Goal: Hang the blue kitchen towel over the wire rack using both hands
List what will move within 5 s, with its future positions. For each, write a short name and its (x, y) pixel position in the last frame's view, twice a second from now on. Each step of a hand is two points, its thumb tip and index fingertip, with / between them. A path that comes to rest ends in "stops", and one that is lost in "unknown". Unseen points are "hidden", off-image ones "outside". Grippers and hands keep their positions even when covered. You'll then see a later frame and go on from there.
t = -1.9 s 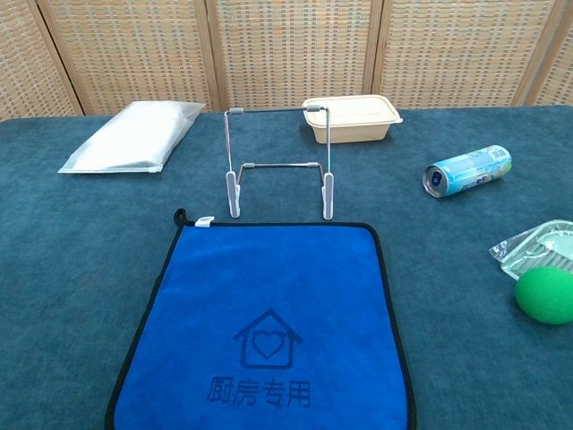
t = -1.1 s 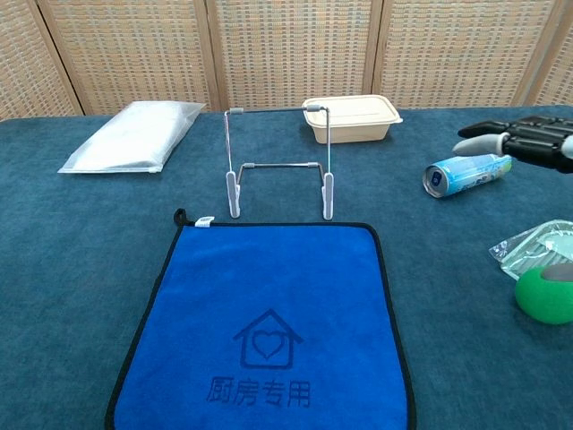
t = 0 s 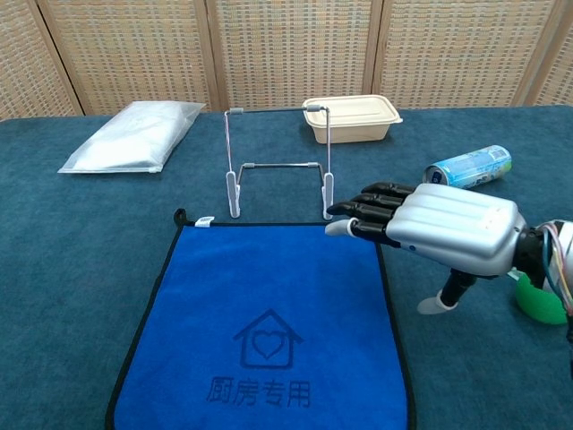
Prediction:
left robot hand: outside outside outside outside outside outside outside (31, 262)/(90, 212) (93, 285)/(154, 252) (130, 297)/(190, 268) (155, 304)/(213, 275)
right robot hand: (419, 308)/(326, 230) (422, 307)/(329, 239) (418, 312)/(323, 248) (400, 310)/(309, 244) (380, 307)/(304, 254) (367, 301)/(331, 279) (365, 292)/(357, 285) (369, 285)/(362, 278) (371, 281)/(364, 275) (370, 278)/(364, 271) (373, 275)/(367, 269)

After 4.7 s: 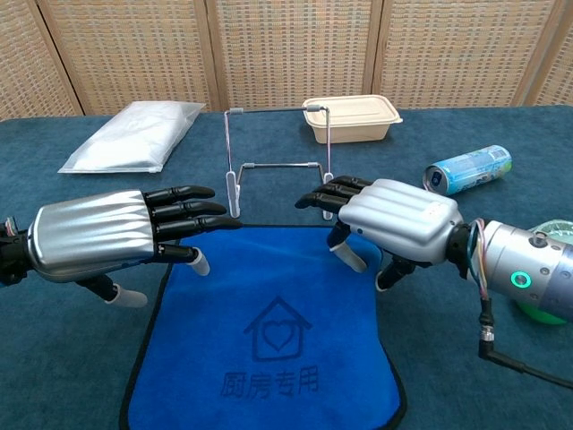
blue kitchen towel: (270, 319) (275, 318) (276, 319) (277, 318) (278, 318) (282, 318) (283, 317) (285, 312) (288, 282) (291, 231) (304, 181)
left robot hand: (146, 301)/(206, 273) (160, 306)/(218, 276) (171, 306)/(231, 273) (174, 306)/(234, 272) (181, 305)/(238, 274) (194, 296)/(230, 280) (200, 292)/(218, 285) (199, 283)/(208, 278) (194, 242)/(203, 233) (192, 183)/(200, 170) (205, 146)/(212, 131)
right robot hand: (370, 277)/(364, 270) (375, 274)/(369, 268) (376, 275)/(369, 269) (376, 273)/(369, 267) (378, 273)/(372, 267) (378, 272)/(372, 266) (378, 271)/(372, 265) (381, 264)/(374, 257) (376, 226)/(368, 216) (375, 168)/(368, 155) (383, 111)/(376, 97)

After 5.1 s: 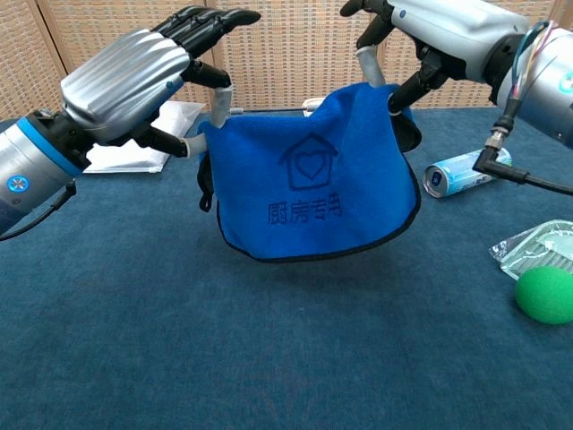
blue kitchen towel: (308, 172) (309, 132) (304, 73) (303, 59) (301, 74) (298, 114) (293, 129) (284, 135) (279, 141) (279, 146) (279, 150)
left robot hand: (209, 142)/(217, 126) (238, 75)/(247, 59) (250, 2)/(258, 0) (240, 0)/(247, 0) (222, 25)/(228, 17) (204, 73)/(209, 59) (198, 93)/(201, 79) (189, 99)/(190, 87) (186, 106)/(188, 93) (185, 112)/(197, 66) (148, 118)/(172, 17)
right robot hand: (385, 100)/(378, 86) (369, 57)/(363, 40) (361, 0)/(355, 0) (362, 0)/(357, 0) (377, 20)/(372, 16) (387, 71)/(384, 57) (384, 90)/(382, 76) (375, 99)/(373, 85) (366, 105)/(363, 91) (367, 115)/(357, 74) (369, 125)/(352, 42)

